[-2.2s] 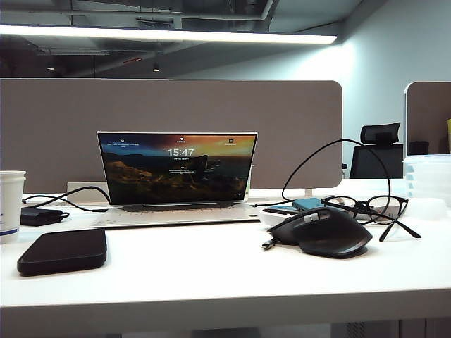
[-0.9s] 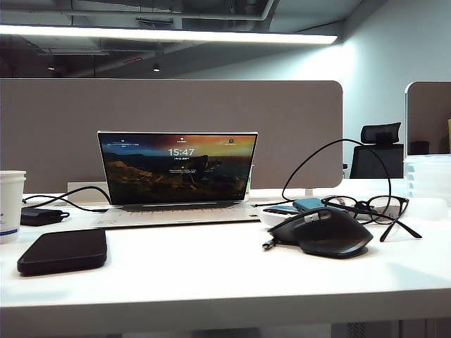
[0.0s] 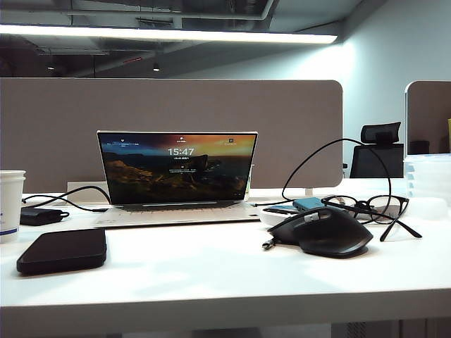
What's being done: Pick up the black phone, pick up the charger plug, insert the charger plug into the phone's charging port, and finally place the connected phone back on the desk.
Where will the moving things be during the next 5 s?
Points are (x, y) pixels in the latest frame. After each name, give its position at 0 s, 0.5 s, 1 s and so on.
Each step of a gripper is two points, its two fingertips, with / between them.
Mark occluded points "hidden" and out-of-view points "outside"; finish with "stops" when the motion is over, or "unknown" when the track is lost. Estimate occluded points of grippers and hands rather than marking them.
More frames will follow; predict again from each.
black phone: (63, 251) (63, 251) (63, 251) (63, 251) (63, 251) (74, 250) (98, 249) (93, 246) (85, 243) (80, 234) (94, 149)
robot's left gripper: outside (11, 89)/(13, 88) (18, 159)/(21, 157) (6, 209)/(26, 197) (17, 244)/(51, 219) (26, 256)/(59, 230) (57, 257)/(86, 229) (61, 256)/(89, 226) (68, 254)/(94, 223) (90, 246)/(96, 239) (104, 195)/(108, 189)
robot's right gripper: outside (235, 37)/(236, 38) (193, 94)/(195, 95) (173, 155)/(174, 156) (147, 192)/(149, 192) (142, 230)/(144, 230) (141, 240)/(143, 240) (133, 246)/(134, 246) (123, 250)/(124, 250) (120, 251)/(122, 251) (170, 134)/(172, 134)

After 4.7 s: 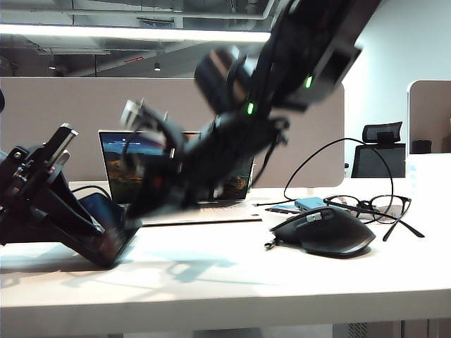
black phone: (88, 230) (100, 77) hidden hidden hidden hidden hidden hidden hidden (153, 7) (137, 12)
robot's left gripper: (94, 241)/(99, 234) (110, 101)/(112, 94) outside outside outside outside outside outside outside outside outside
robot's right gripper: (124, 226)/(126, 226) (195, 48)/(196, 49) outside outside outside outside outside outside outside outside outside

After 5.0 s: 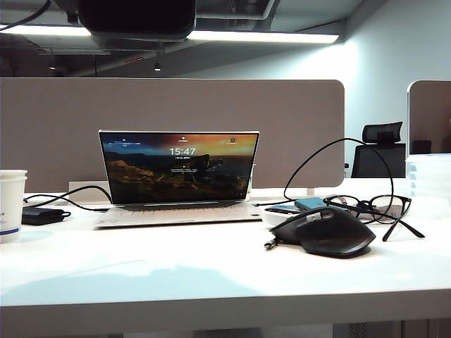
black phone: (137, 12) (134, 12) (143, 14) (143, 16) (143, 23) (145, 34) (132, 39) (123, 39) (116, 38) stops
robot's left gripper: outside outside outside outside outside (163, 11)/(164, 7) (155, 19)/(156, 16) (143, 8)/(145, 5) (137, 16)/(139, 13) (136, 20)/(138, 17) (136, 21)/(138, 18)
robot's right gripper: outside outside outside outside outside outside outside (261, 47)/(263, 49) (286, 101)/(288, 101) (384, 109)/(386, 109) (371, 112)/(402, 121)

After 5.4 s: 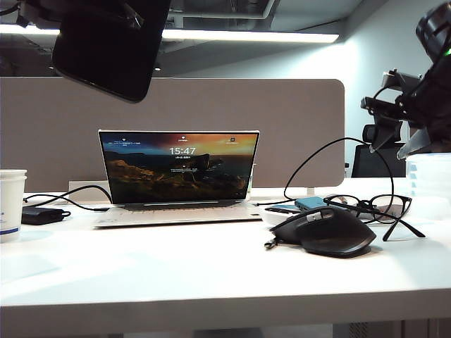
black charging cable with silver plug: (337, 189) (337, 189) (336, 186) (331, 176) (328, 166) (332, 154) (339, 138) (345, 126) (350, 117) (358, 106) (360, 98)
black-framed eyeglasses: (371, 213) (371, 213) (371, 213) (368, 205) (353, 201) (346, 206) (349, 206) (350, 204) (350, 204) (359, 204) (362, 204)
small white and black device: (283, 216) (283, 216) (283, 216) (289, 216) (294, 215) (303, 215) (316, 215) (327, 212) (336, 210) (344, 220) (346, 223)
robot's right gripper: (371, 149)/(398, 156) (369, 171)/(394, 177) (377, 184)/(377, 184) (364, 147)/(365, 147) (351, 114)/(353, 114) (351, 93)/(352, 93) (351, 63)/(352, 63) (354, 39)/(356, 39) (356, 23)/(357, 23) outside outside

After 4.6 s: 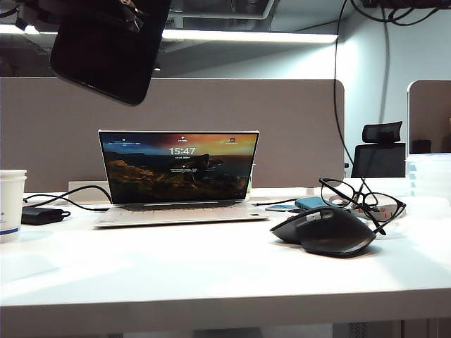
black charging cable with silver plug: (359, 104) (361, 97) (363, 91) (352, 90) (334, 94) (319, 97) (314, 101) (298, 104) (291, 110) (283, 113) (269, 116)
black-framed eyeglasses: (362, 204) (362, 204) (353, 207) (346, 212) stops

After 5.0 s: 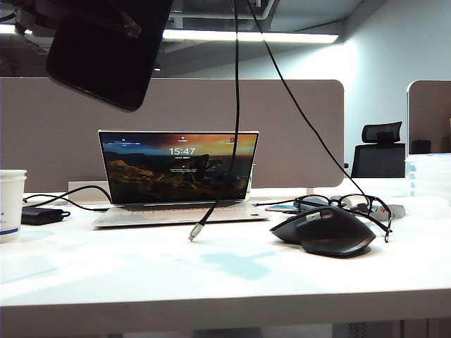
black charging cable with silver plug: (269, 116) (263, 118) (263, 118) (255, 122) (251, 120) (252, 115) (266, 114) (275, 114) (277, 123) (268, 124) (269, 126)

